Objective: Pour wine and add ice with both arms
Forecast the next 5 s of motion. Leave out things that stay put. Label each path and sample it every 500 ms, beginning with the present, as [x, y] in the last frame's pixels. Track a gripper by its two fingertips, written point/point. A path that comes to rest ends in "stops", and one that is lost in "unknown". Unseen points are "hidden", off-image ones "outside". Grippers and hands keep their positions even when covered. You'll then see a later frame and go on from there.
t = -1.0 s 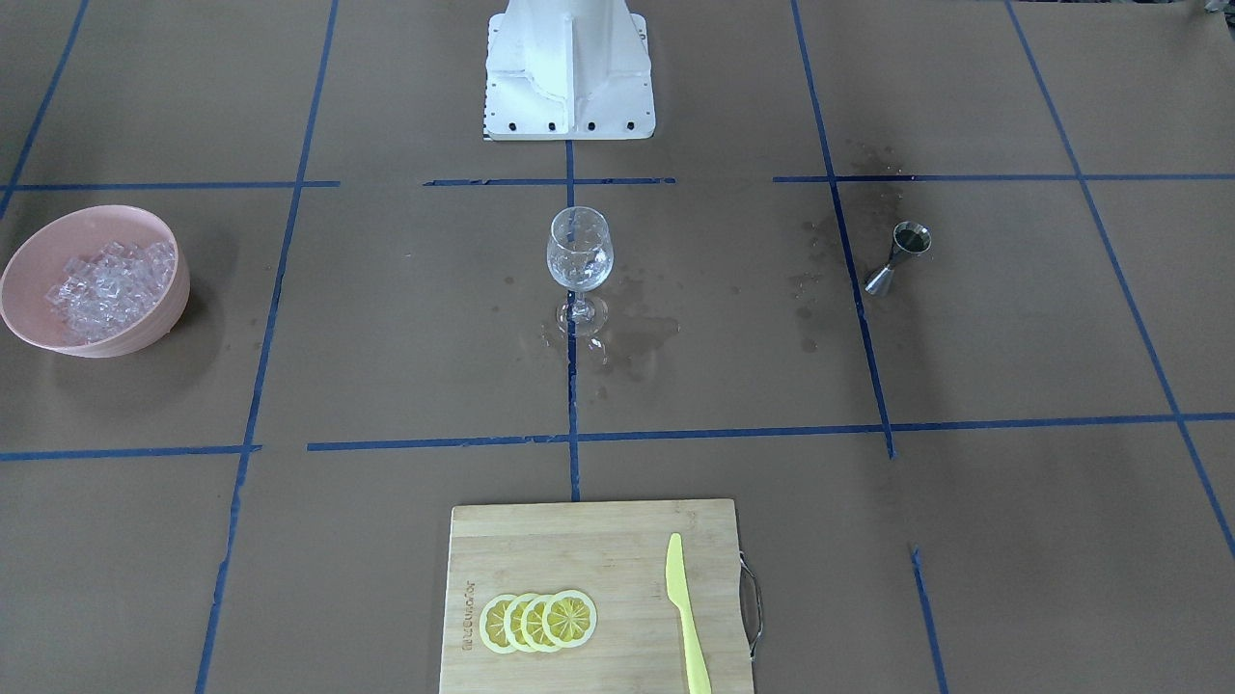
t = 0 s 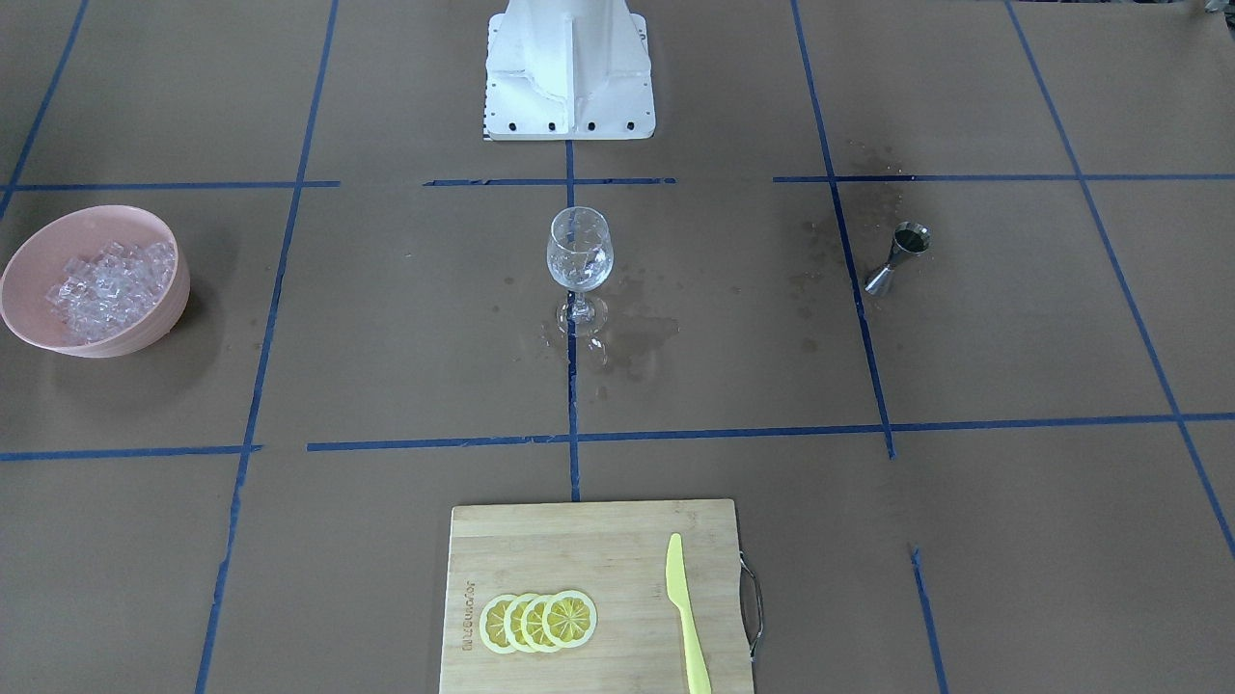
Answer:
robot's left gripper: outside [1187, 174]/[1120, 166] [1012, 167]/[957, 159] [930, 173]/[877, 171] [927, 184]/[872, 186] [931, 213]/[874, 217] [933, 233]/[875, 238] [913, 250]/[856, 255] [920, 256]/[865, 261] [925, 266]/[878, 271] [914, 275]/[886, 278]

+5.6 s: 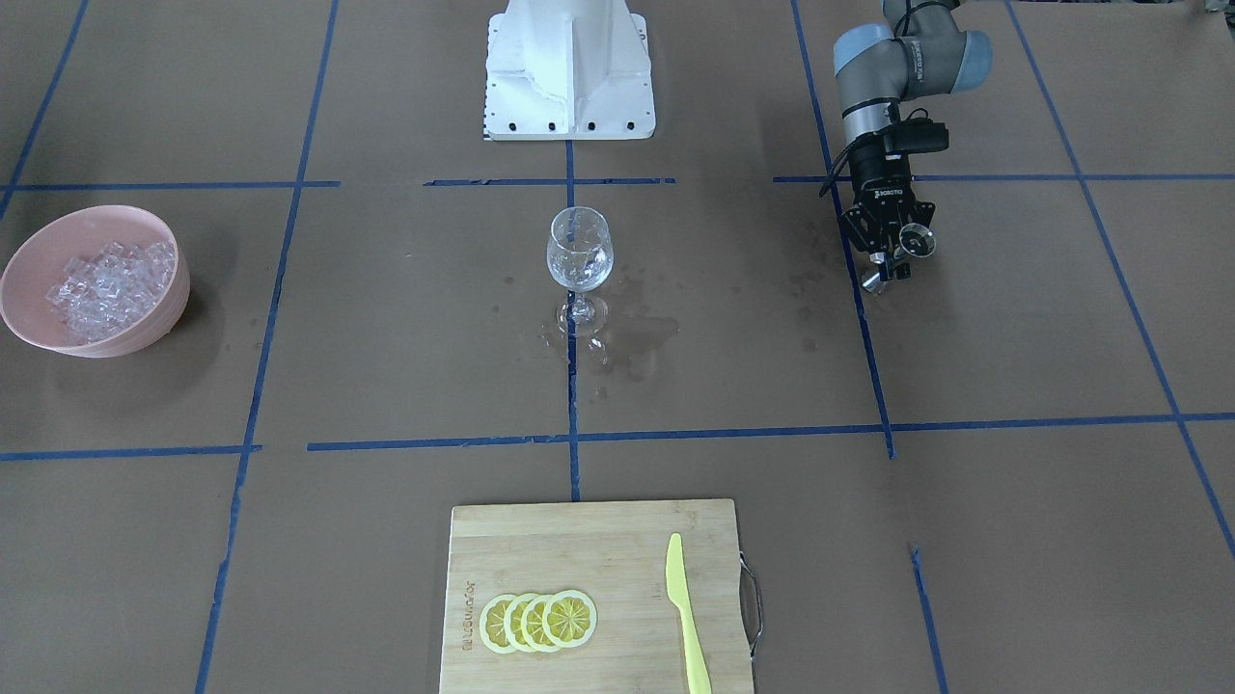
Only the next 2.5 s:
steel jigger: [899, 258] [895, 248] [891, 238] [856, 224] [790, 207] [725, 189]
robot's left gripper: [903, 279]/[890, 281] [908, 276]/[894, 277] [918, 267]/[903, 268] [860, 255]/[844, 255] [798, 241]/[779, 241] [732, 221]/[711, 220]

